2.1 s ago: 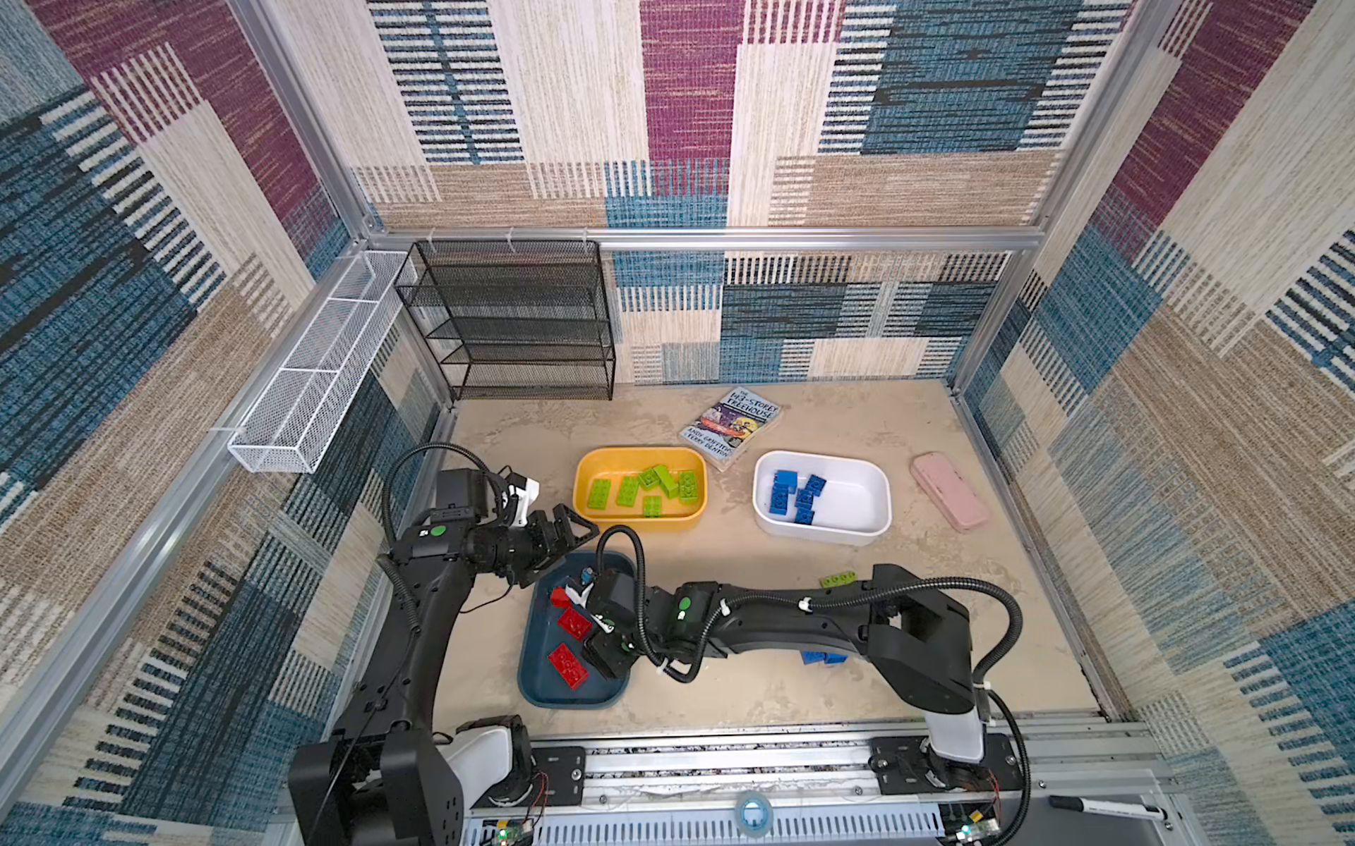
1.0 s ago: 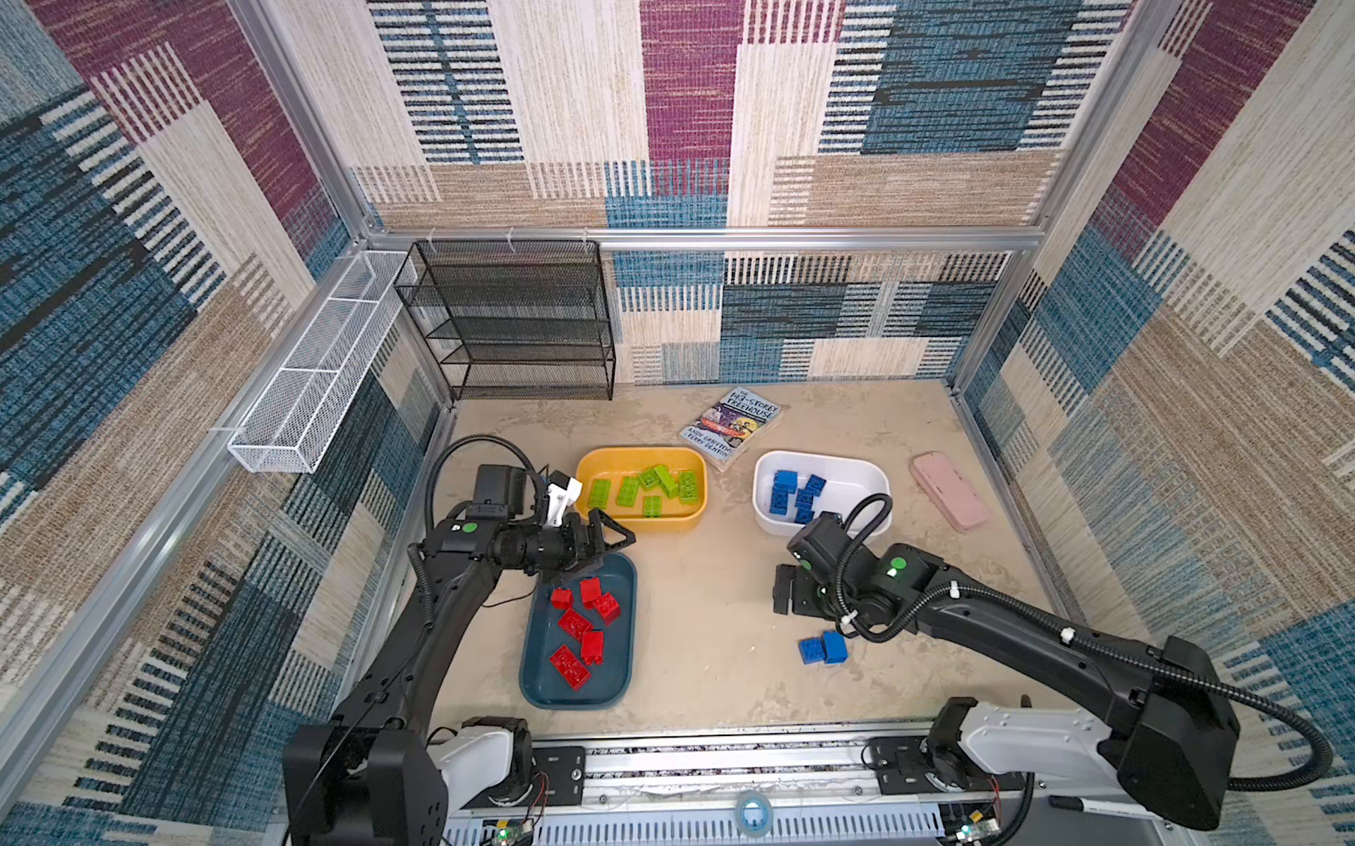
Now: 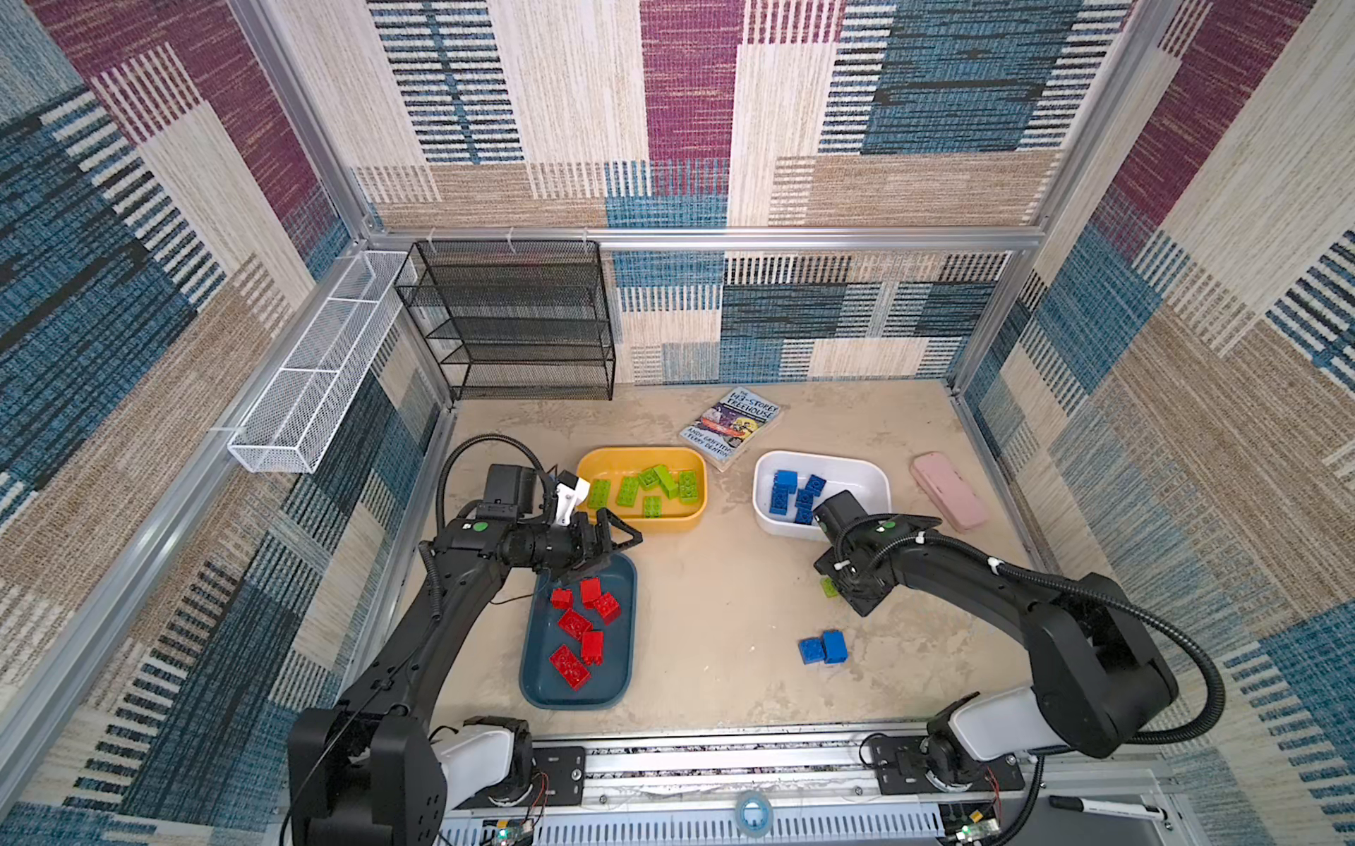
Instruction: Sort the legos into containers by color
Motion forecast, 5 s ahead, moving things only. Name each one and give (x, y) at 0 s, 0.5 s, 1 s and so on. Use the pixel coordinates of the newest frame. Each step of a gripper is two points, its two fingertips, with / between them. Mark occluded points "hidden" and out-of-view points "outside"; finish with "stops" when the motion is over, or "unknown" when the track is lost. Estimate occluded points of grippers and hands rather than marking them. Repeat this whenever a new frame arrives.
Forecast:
robot's left gripper: (609, 560)/(641, 538) (610, 562)/(641, 540) (610, 563)/(642, 542) (610, 555)/(642, 535) (592, 547)/(624, 525) (592, 550)/(624, 528) (593, 552)/(625, 530) (595, 553)/(626, 531) (596, 552)/(627, 530) (596, 551)/(627, 530) (583, 544)/(616, 523)
robot's right gripper: (830, 571)/(857, 600) (835, 577)/(857, 596) (846, 592)/(867, 607) (841, 580)/(859, 591) (760, 525)/(784, 531) (808, 563)/(850, 586) (810, 559)/(841, 591) (817, 558)/(841, 584) (828, 575)/(849, 595) (837, 583)/(852, 596) (742, 504)/(758, 513)

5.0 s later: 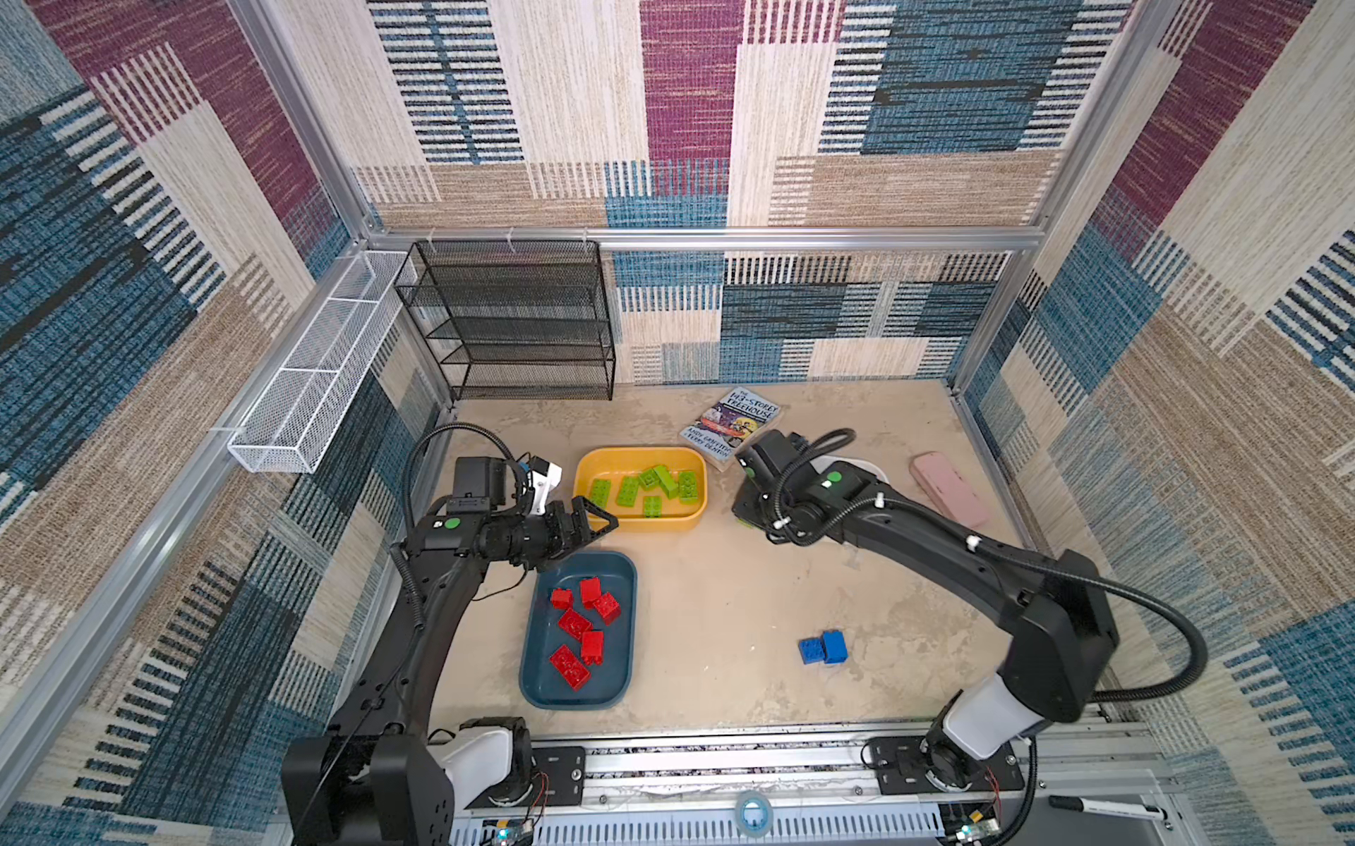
larger blue lego brick: (834, 645) (834, 645) (834, 645) (834, 645) (834, 645) (834, 645) hidden hidden (828, 495) stops
robot's left gripper: (583, 544)/(616, 523) (575, 550)/(609, 528) (575, 551)/(608, 528) (587, 552)/(618, 529) (607, 565)/(638, 544) (611, 569)/(643, 548) (612, 570)/(644, 549) (613, 561)/(644, 540) (613, 560)/(645, 539) (614, 563)/(645, 542) (614, 571)/(645, 549)
robot's right gripper: (742, 504)/(759, 513) (648, 492)/(666, 491) (651, 496)/(680, 488) (735, 550)/(782, 545) (798, 624)/(845, 628) (823, 645)/(857, 650) (824, 629)/(843, 631) (823, 500)/(842, 502) (821, 484)/(843, 484) (798, 511)/(834, 510) (787, 641)/(829, 638)

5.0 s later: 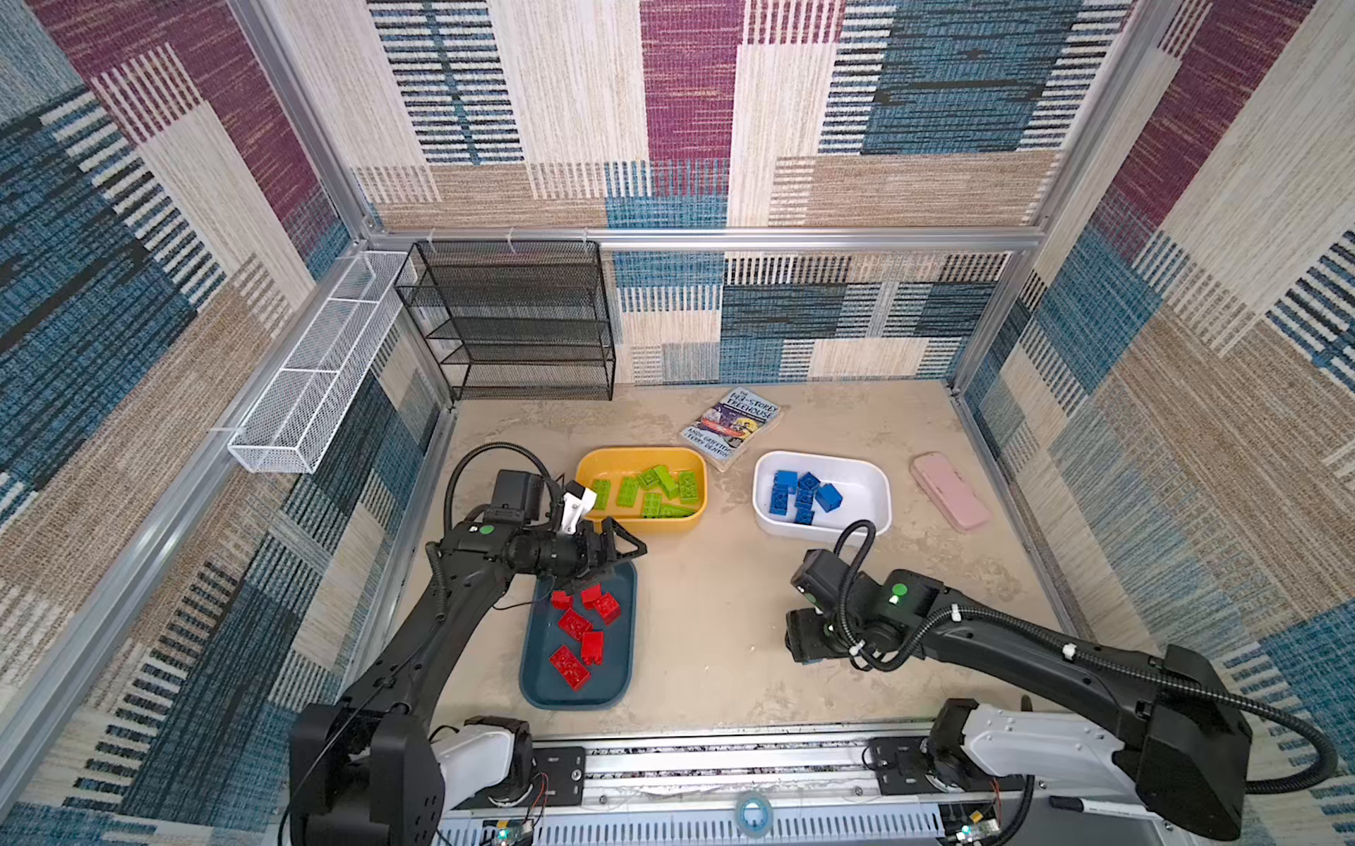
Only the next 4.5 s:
robot's left gripper: (614, 571)/(645, 549) (614, 572)/(645, 550) (614, 566)/(645, 545) (616, 553)/(646, 532) (617, 541)/(648, 520) (546, 504)/(594, 495) (522, 514)/(573, 510) (543, 508)/(590, 509) (549, 509)/(595, 514) unknown
robot's right gripper: (787, 641)/(829, 637) (799, 656)/(825, 654) (803, 596)/(822, 596) (829, 487)/(847, 487) (815, 492)/(854, 490) (856, 487)/(913, 490) (873, 503)/(930, 505) (860, 506)/(913, 501) (868, 494)/(922, 492) unknown

